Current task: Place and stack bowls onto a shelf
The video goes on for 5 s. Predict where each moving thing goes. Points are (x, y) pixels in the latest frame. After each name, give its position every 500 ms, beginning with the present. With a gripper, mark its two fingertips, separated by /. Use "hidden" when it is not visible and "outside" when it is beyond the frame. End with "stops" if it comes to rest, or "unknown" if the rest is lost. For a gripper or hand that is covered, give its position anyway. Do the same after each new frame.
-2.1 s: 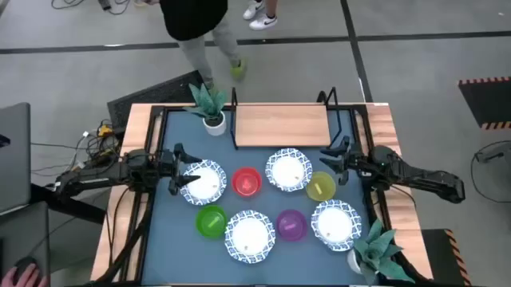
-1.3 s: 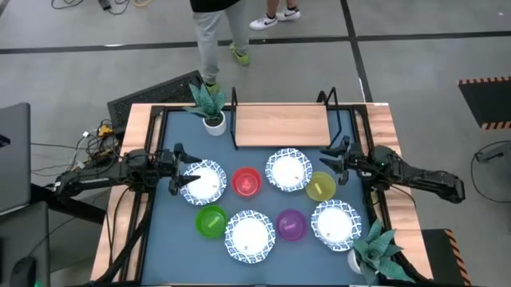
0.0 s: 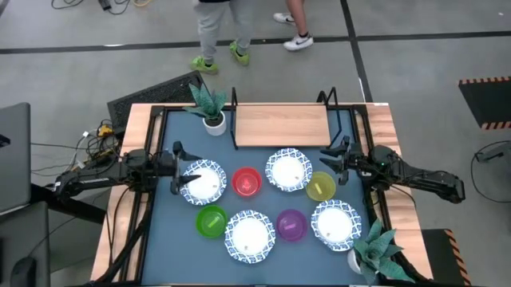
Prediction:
blue patterned paper bowl: (289, 170) (289, 170) (289, 170) (289, 170) (289, 170) (289, 170) (289, 170) (289, 170) (285, 169) (272, 147) (269, 117)
robot's left gripper: (201, 161)/(200, 176) (200, 156)/(200, 158) (198, 151)/(199, 152) (198, 149)/(197, 148) (178, 124)/(170, 125) (191, 125)/(195, 132) (191, 126)/(197, 135) (190, 128)/(197, 138) stops
robot's right gripper: (319, 158)/(320, 151) (319, 158)/(320, 151) (319, 158)/(320, 151) (322, 152)/(322, 148) (339, 130)/(339, 123) (301, 162)/(301, 154) (292, 194)/(290, 183) (291, 194)/(290, 180) (289, 187)/(289, 187) (277, 160)/(277, 160) (269, 132)/(269, 132)

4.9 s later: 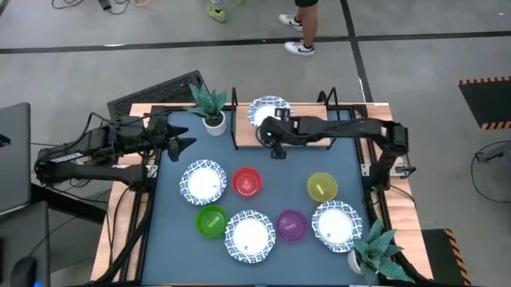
blue patterned paper bowl: (270, 116) (263, 120) (259, 122) stops
blue patterned paper bowl: (203, 182) (203, 182) (203, 182) (203, 182) (203, 182) (203, 182) (203, 182) (203, 182) (203, 182) (203, 182) (211, 168)
red plastic bowl: (247, 182) (247, 182) (247, 182) (247, 182) (247, 182) (247, 182) (247, 182) (251, 178) (255, 173) (259, 169) (265, 163)
robot's right gripper: (271, 133)/(271, 132) (262, 135)/(262, 135) (261, 138)/(261, 136) (259, 143)/(259, 133) (242, 163)/(240, 152) (227, 191)/(220, 181) (226, 203)/(219, 195) (222, 198)/(215, 191) (222, 196)/(215, 190) (226, 196)/(219, 190) (223, 188)/(219, 184)

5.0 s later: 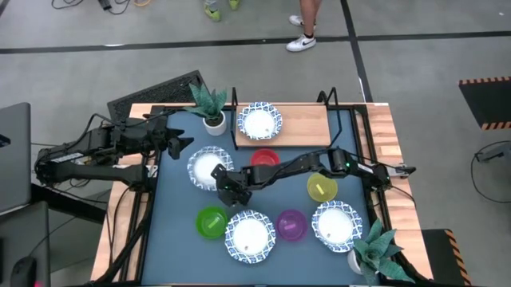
blue patterned paper bowl: (211, 168) (210, 170) (216, 139) (248, 100) (270, 88) (264, 104) (259, 120) stops
robot's right gripper: (223, 188)/(219, 184) (221, 181)/(221, 181) (220, 157)/(220, 157) (255, 110)/(255, 110) (275, 100)/(275, 100) (262, 127)/(262, 127) (261, 134)/(261, 130) (262, 139)/(261, 129) (258, 173)/(256, 163) (254, 208)/(251, 199) (252, 224)/(249, 216)

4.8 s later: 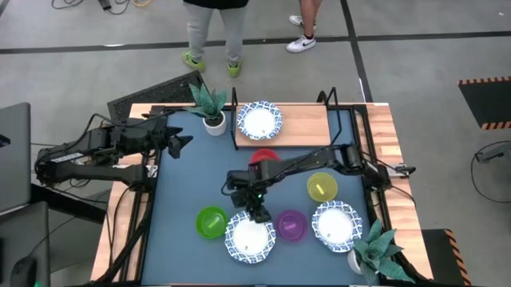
blue patterned paper bowl: (250, 237) (253, 233) (255, 230) (255, 230) (255, 230) (255, 230) (255, 230) (247, 215) (239, 200) (234, 177) (244, 127)
robot's right gripper: (251, 220)/(247, 212) (255, 222)/(252, 216) (249, 210)/(247, 204) (250, 211)/(246, 200) (249, 210)/(245, 201) (250, 211)/(247, 202) (250, 210)/(248, 205) (249, 205)/(249, 204) (246, 193)/(246, 193) (241, 156)/(241, 156) (254, 111)/(254, 111)

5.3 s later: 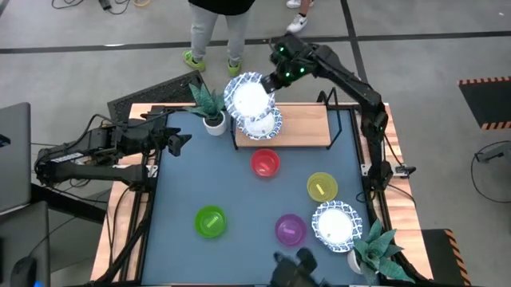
blue patterned paper bowl: (249, 96) (257, 95) (259, 110) (259, 116) (260, 119) stops
robot's right gripper: (268, 86)/(268, 85) (273, 86)/(273, 86) (274, 98)/(274, 98) (275, 106)/(275, 106) (276, 109)/(276, 109) (275, 110)/(278, 110) (279, 97)/(284, 97) (311, 132)/(315, 127) (319, 188)/(316, 179) (313, 208)/(307, 201) (319, 220)/(313, 215)

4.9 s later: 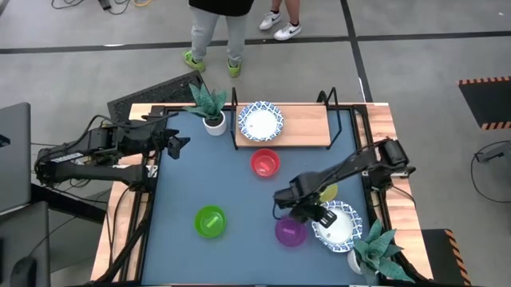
blue patterned paper bowl: (337, 226) (337, 226) (337, 226) (331, 225) (311, 208) (255, 139) (261, 116) (262, 117) (260, 119) stops
robot's right gripper: (318, 219)/(312, 214) (318, 218)/(317, 217) (320, 216)/(320, 216) (317, 207)/(317, 207) (303, 194)/(303, 194) (270, 114)/(270, 114) (277, 112)/(277, 112) (278, 109)/(279, 110) (276, 111)/(278, 111) (276, 110)/(280, 110) (281, 104)/(284, 104)

